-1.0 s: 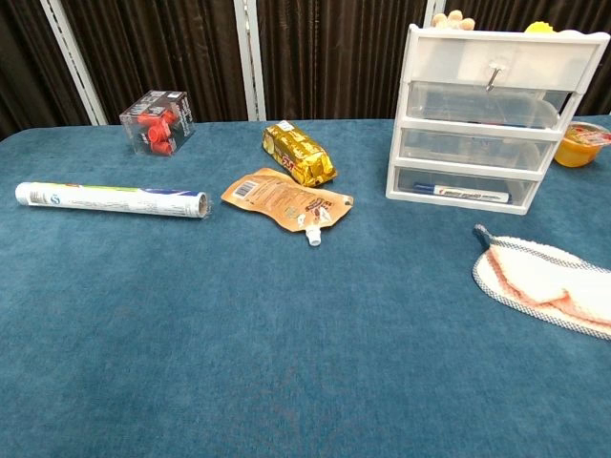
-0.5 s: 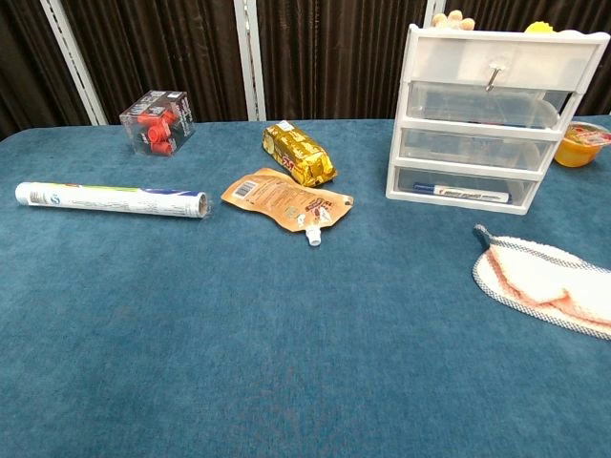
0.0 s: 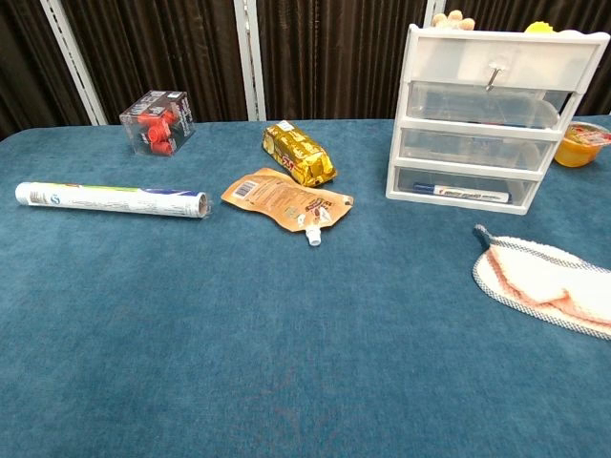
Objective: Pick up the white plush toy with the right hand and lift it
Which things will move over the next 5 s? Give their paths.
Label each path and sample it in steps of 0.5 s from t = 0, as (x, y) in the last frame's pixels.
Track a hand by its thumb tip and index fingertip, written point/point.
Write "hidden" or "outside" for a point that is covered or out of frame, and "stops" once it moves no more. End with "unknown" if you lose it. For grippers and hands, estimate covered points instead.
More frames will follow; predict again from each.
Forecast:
white-pink plush towel with checkered trim: (558, 287) (558, 287) (558, 287) (557, 287) (539, 263) (527, 191) (541, 130) (549, 110) (546, 116) (552, 123) (552, 129)
right robot hand: outside (609, 216)/(595, 150) (558, 276)/(543, 208) (541, 307)/(539, 243) (531, 278)/(534, 225) (525, 209)/(527, 152) (542, 156)/(544, 92) (550, 135)/(551, 73) (546, 141)/(547, 81) (550, 146)/(551, 87) (551, 153)/(551, 95)

